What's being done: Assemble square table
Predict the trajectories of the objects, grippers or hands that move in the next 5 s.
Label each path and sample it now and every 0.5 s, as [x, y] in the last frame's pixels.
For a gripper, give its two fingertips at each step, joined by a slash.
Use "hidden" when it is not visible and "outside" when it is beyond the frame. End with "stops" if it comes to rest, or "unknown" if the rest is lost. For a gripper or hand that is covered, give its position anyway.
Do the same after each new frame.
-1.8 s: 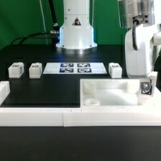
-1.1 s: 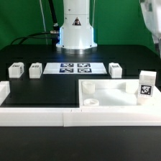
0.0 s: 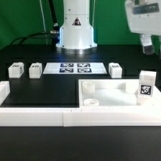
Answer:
white table leg: [115, 70] [115, 70] [115, 70] [115, 70] [115, 70] [115, 70] [115, 70] [115, 70] [115, 70] [113, 70] [112, 70]
gripper: [151, 54]/outside [140, 55]/outside [137, 60]/outside [123, 69]/[148, 68] [122, 71]/[146, 70] [114, 69]/[135, 68] [112, 68]/[134, 67] [106, 67]/[127, 68] [104, 70]/[125, 72] [106, 71]/[120, 72] [108, 71]/[117, 72]

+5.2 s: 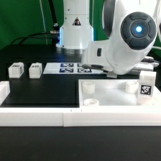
white table leg: [112, 70] [104, 47] [103, 48] [101, 47] [96, 54] [93, 63] [93, 70] [95, 79] [94, 85] [93, 86] [90, 86]
gripper: [108, 71]/[117, 72] [99, 50]/[109, 51] [97, 49]/[108, 49] [92, 37]/[105, 37] [91, 42]/[105, 42] [85, 55]/[101, 56] [84, 60]/[100, 61] [87, 68]/[102, 69] [88, 72]/[102, 73] [86, 76]/[101, 77] [78, 76]/[109, 79]

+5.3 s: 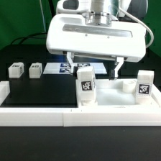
white table leg: [87, 87] [87, 87] [86, 86] [84, 86] [84, 86] [85, 86] [87, 86] [89, 86] [92, 87] [93, 87] [94, 87]
white table leg: [144, 89] [144, 89] [144, 89] [142, 90] [142, 90] [143, 89] [144, 89] [146, 89] [149, 90] stops
white square tabletop: [115, 96] [115, 96] [115, 96] [115, 96] [115, 96] [116, 96] [116, 95] [117, 95] [120, 96] stops
gripper: [78, 75]/[109, 79] [76, 75]/[108, 79] [54, 62]/[88, 63] [71, 67]/[105, 63] [74, 71]/[109, 68] [68, 77]/[101, 74] [70, 80]/[102, 77] [81, 79]/[94, 79] [84, 80]/[92, 83] [90, 79]/[90, 83] [90, 77]/[108, 85]

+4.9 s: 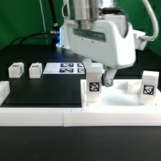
gripper: [91, 77]/[103, 85] [86, 79]/[111, 84] [81, 82]/[113, 82] [89, 82]/[103, 83] [90, 82]/[98, 85] [92, 82]/[96, 86] [83, 83]/[106, 87] [80, 85]/[113, 84] [87, 85]/[101, 85] [91, 83]/[96, 87] [94, 83]/[94, 88]

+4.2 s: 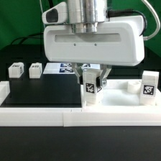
gripper: [86, 85]/[99, 86] [93, 83]/[94, 87] [90, 83]/[101, 90] [85, 84]/[110, 88] [84, 86]/[111, 86] [88, 86]/[101, 87] [97, 86]/[98, 90] [96, 86]/[98, 91] [89, 86]/[107, 92] [81, 86]/[112, 88] [89, 87]/[101, 88]

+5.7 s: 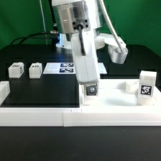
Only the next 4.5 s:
gripper: [92, 86]/[93, 91] [90, 84]/[101, 92] [82, 84]/[107, 88] [74, 87]/[106, 85] [82, 87]/[96, 86] [87, 85]/[98, 88] [93, 85]/[95, 90] [96, 85]/[93, 90] [97, 83]/[91, 92] [104, 65]/[95, 75]

